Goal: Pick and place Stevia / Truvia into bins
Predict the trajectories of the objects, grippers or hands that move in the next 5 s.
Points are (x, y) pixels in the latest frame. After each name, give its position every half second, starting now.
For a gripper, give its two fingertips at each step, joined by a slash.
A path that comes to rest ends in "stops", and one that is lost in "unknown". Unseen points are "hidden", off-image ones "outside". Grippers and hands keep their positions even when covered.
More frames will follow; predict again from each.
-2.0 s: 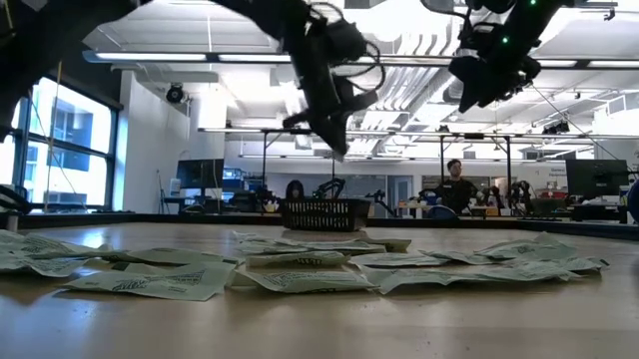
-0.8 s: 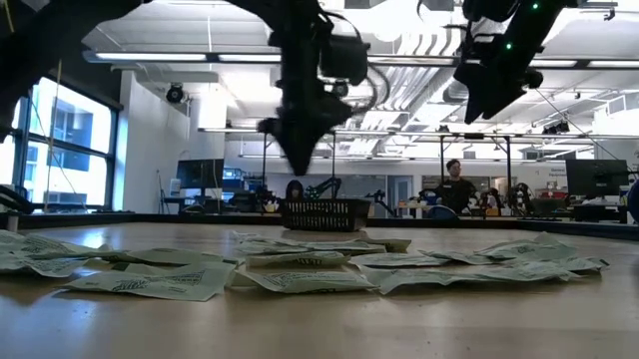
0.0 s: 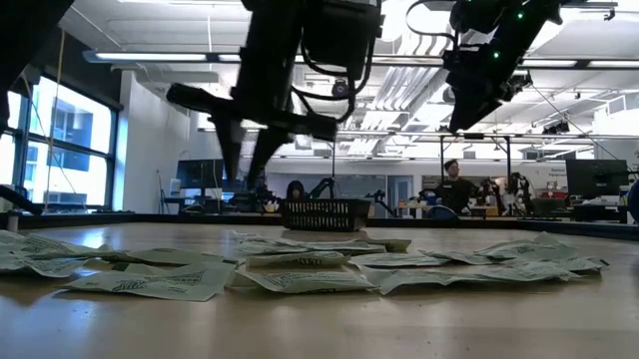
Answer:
robot's left gripper: (228, 188)/(246, 192) (269, 159)/(284, 158) (244, 190)/(260, 185) (220, 201)/(234, 198) (224, 238)/(261, 232) (246, 248)/(261, 247) (307, 174)/(309, 174) (328, 189)/(331, 189) (341, 202)/(348, 200) (314, 172)/(319, 164) (312, 198)/(311, 190)
robot's right gripper: (451, 132)/(461, 131) (449, 131)/(458, 131) (449, 131)/(458, 131) (447, 129)/(458, 130) (446, 129)/(458, 130) (447, 131)/(460, 132) (450, 130)/(464, 130) (459, 124)/(477, 124) (462, 123)/(480, 123) (458, 125)/(473, 126) (459, 126)/(471, 127)

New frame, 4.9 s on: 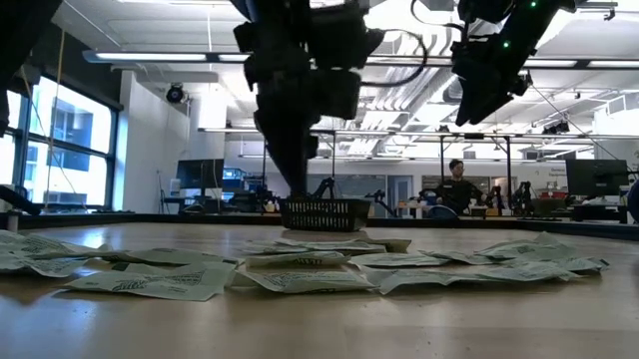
green sweetener packet: (379, 244) (379, 245) (374, 244) (358, 241) (340, 237) stops
green sweetener packet: (319, 244) (319, 245) (315, 244) (322, 206) (340, 165) (355, 199) (370, 233) (369, 233) (365, 233) (349, 189) (329, 190)
robot's left gripper: (302, 197)/(300, 188) (309, 236)/(312, 233) (294, 256)/(298, 257) (298, 240)/(299, 240) (343, 153)/(344, 153) (353, 162)/(353, 161) (391, 193)/(389, 198) (384, 218)/(384, 224) (373, 239)/(373, 240) (354, 186)/(354, 186) (338, 187)/(340, 187)
robot's right gripper: (459, 125)/(470, 126) (460, 127)/(470, 127) (463, 128)/(473, 128) (463, 126)/(474, 126) (489, 87)/(505, 86) (499, 94)/(518, 92) (492, 107)/(510, 104) (493, 112)/(510, 109) (493, 112)/(510, 109) (494, 112)/(510, 108) (488, 109)/(503, 107)

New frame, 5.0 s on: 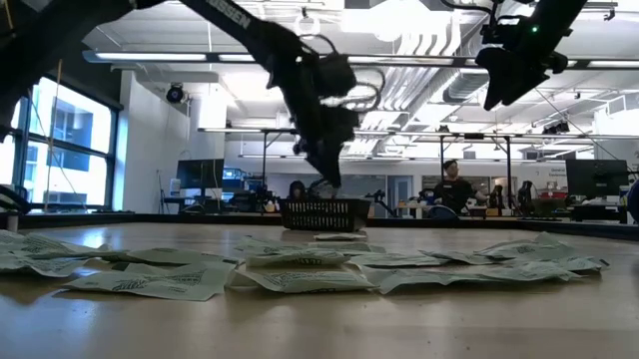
green sweetener packet: (340, 237) (340, 237) (340, 237) (340, 237) (332, 213) (323, 189) (319, 187) hidden hidden hidden hidden
robot's left gripper: (338, 187)/(340, 187) (340, 163)/(346, 155) (349, 231)/(352, 232) (339, 229)/(343, 233) (337, 243)/(339, 245) (333, 154)/(333, 154) (332, 206)/(333, 207) (312, 165)/(313, 165) (285, 192)/(278, 185) (288, 227)/(286, 223) (280, 265)/(276, 277)
robot's right gripper: (488, 109)/(503, 107) (489, 111)/(504, 108) (489, 112)/(501, 109) (490, 113)/(503, 110) (491, 112)/(505, 109) (481, 105)/(496, 102) (478, 104)/(495, 102) (481, 106)/(497, 104) (471, 112)/(481, 114) (452, 127)/(458, 129) (451, 130)/(456, 131)

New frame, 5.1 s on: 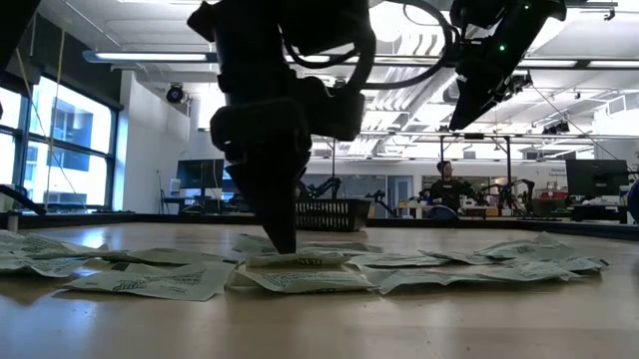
green sweetener packet: (268, 245) (253, 230) (342, 160) hidden hidden hidden hidden hidden hidden hidden hidden
green sweetener packet: (341, 248) (332, 248) (332, 247) (332, 247) (332, 247) (332, 247) (335, 240) (335, 188) hidden hidden hidden
robot's left gripper: (273, 275)/(268, 286) (266, 238)/(266, 239) (352, 161)/(352, 161) (339, 195)/(341, 195) (322, 158)/(322, 149) (359, 206)/(349, 206) (337, 268)/(329, 274) (351, 165)/(351, 166) (337, 187)/(339, 188) (299, 146)/(300, 141) (104, 173)/(116, 173)
robot's right gripper: (451, 130)/(456, 131) (442, 117)/(449, 118) (440, 97)/(452, 97) (442, 97)/(457, 99) (446, 105)/(459, 107) (446, 105)/(455, 107) (451, 110)/(461, 111) (446, 96)/(458, 96) (454, 99)/(466, 99) (448, 98)/(458, 99) (428, 97)/(436, 106)

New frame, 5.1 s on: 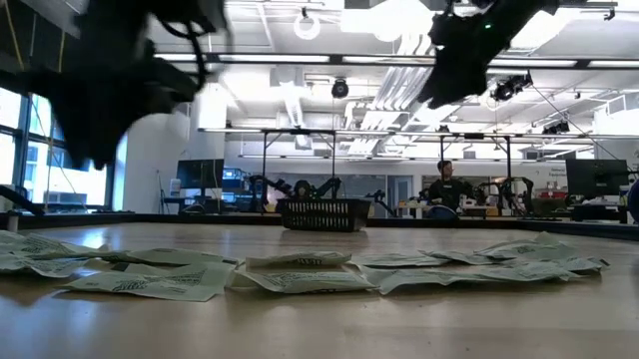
robot's left gripper: (73, 169)/(96, 170) outside/(12, 184) outside/(14, 248) (43, 239)/(44, 239) (248, 156)/(249, 156) (319, 163)/(319, 162) (311, 184)/(315, 185) (242, 145)/(242, 143) (151, 167)/(148, 166) (89, 182)/(79, 183) (99, 174)/(89, 176)
robot's right gripper: (417, 102)/(425, 110) (380, 118)/(391, 125) (383, 125)/(394, 131) (386, 122)/(398, 126) (433, 72)/(448, 76) (473, 79)/(490, 82) (474, 80)/(490, 83) (495, 101)/(492, 113) (528, 128)/(502, 147) (511, 215)/(492, 220) (524, 274)/(509, 269)

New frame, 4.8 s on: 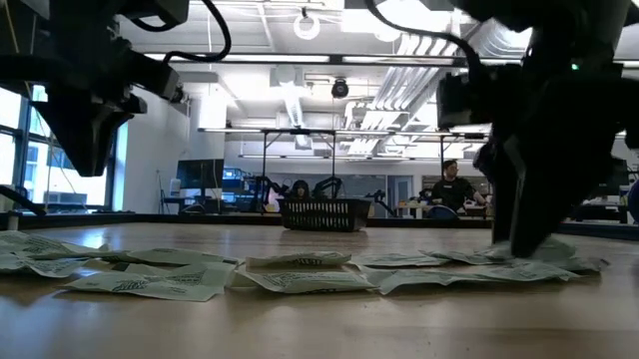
green sweetener packet: (527, 250) (496, 224) (372, 135) (335, 186) hidden hidden hidden hidden hidden hidden hidden
green sweetener packet: (567, 264) (568, 263) (552, 261) (552, 261) (552, 261) (552, 261) (552, 261) (552, 261) (552, 261) (552, 261) (517, 230)
green sweetener packet: (459, 257) (444, 254) (435, 250) stops
robot's left gripper: (100, 175)/(90, 176) (98, 174)/(90, 176) (97, 193)/(93, 194) (87, 195)/(87, 194) (96, 194)/(98, 193) (97, 194)/(99, 193) (97, 194)/(99, 193) (107, 193)/(107, 192) (123, 189)/(122, 190) (114, 191)/(112, 191) (107, 193)/(104, 192)
robot's right gripper: (518, 257)/(500, 253) (480, 213)/(480, 213) (364, 135)/(365, 135) (321, 177)/(321, 177) (318, 194)/(320, 195) (325, 201)/(331, 201) (329, 203)/(331, 207) (385, 155)/(383, 159) (567, 162)/(532, 172) (597, 259)/(516, 251) (570, 275)/(539, 272)

